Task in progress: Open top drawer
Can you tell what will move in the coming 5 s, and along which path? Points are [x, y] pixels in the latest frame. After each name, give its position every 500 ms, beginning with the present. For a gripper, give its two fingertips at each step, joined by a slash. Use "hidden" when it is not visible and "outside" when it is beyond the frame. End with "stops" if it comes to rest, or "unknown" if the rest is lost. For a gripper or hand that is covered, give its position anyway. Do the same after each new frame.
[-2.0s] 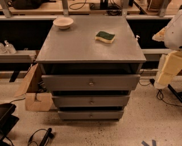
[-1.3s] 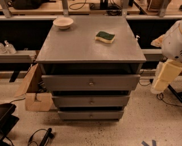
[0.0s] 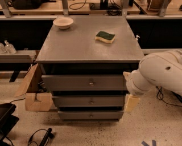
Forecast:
gripper with yellow fingers: [127, 112]/[124, 73] [125, 112]/[122, 74] [121, 112]/[118, 76] [122, 107]/[117, 75] [124, 100]/[119, 74] [123, 99]/[119, 74] [120, 99]/[118, 75] [119, 94]/[118, 78] [119, 91]/[118, 79] [118, 88]/[118, 81] [118, 87]/[118, 81]

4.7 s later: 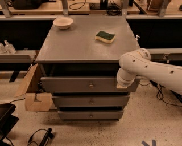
gripper with yellow fingers: [118, 87]/[118, 81] [118, 87]/[118, 81] [118, 87]/[118, 81] [118, 87]/[118, 81] [119, 91]/[118, 80] [120, 97]/[118, 78] [121, 103]/[118, 76] [122, 100]/[118, 70] [122, 100]/[118, 70] [120, 102]/[117, 75] [118, 95]/[117, 80]

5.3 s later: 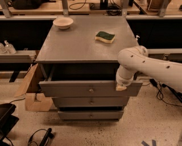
gray top drawer: [91, 81] [91, 82] [91, 84] [91, 84] [91, 85] [91, 85] [91, 86] [91, 86] stops
gripper with yellow fingers: [118, 90]/[117, 84] [118, 92]/[118, 85] [119, 94]/[118, 87] [120, 95]/[119, 88] [121, 95]/[120, 89] [121, 96]/[120, 90] [122, 97]/[121, 90] [122, 99]/[121, 91] [123, 101]/[121, 92] [123, 102]/[121, 92] [123, 104]/[121, 93]

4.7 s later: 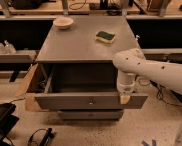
gripper with yellow fingers: [123, 103]/[121, 93] [123, 104]/[121, 93] [123, 105]/[121, 93] [127, 113]/[122, 89] [130, 110]/[124, 84] [132, 101]/[127, 80] [132, 88]/[130, 77] [130, 79]/[130, 75] [129, 79]/[129, 75] [125, 84]/[124, 81] [123, 87]/[123, 84]

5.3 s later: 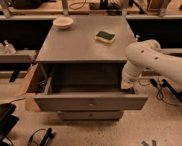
gray top drawer: [91, 88] [91, 89] [91, 92] [91, 92] [91, 93] [91, 93] [91, 93] [91, 93] [91, 93] [91, 96] [91, 99]
gripper with yellow fingers: [123, 88]/[123, 85] [123, 95]/[122, 91] [123, 98]/[123, 95] [128, 105]/[127, 101] [129, 112]/[128, 108] [123, 106]/[121, 102] [116, 99]/[115, 95] [117, 99]/[115, 95] [117, 100]/[116, 96] [119, 106]/[118, 102] [121, 113]/[120, 110]

